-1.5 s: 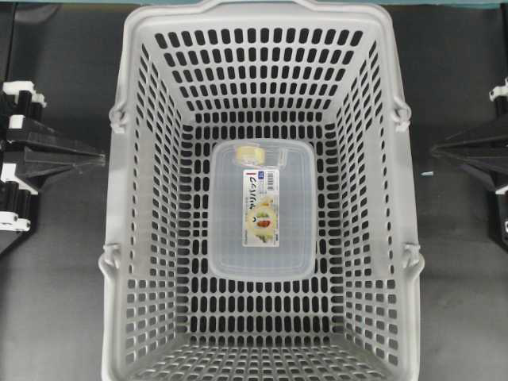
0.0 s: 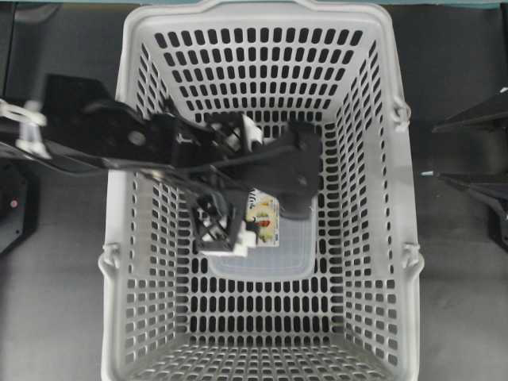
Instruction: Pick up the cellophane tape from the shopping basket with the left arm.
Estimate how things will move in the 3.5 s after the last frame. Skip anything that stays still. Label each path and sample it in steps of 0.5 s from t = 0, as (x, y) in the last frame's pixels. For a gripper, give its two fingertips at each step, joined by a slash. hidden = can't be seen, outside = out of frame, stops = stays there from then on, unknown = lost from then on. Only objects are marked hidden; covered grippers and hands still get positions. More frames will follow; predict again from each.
yellowish cellophane tape in clear dispenser: (262, 217) hidden hidden hidden (262, 213) hidden hidden (264, 191)
robot's left gripper: (259, 171)/(253, 232) (264, 189)/(258, 246) (269, 193)/(262, 247) (263, 205)/(259, 238) (260, 188)/(256, 224) (257, 173)/(253, 212) (259, 173)/(255, 213) (264, 171)/(260, 212)

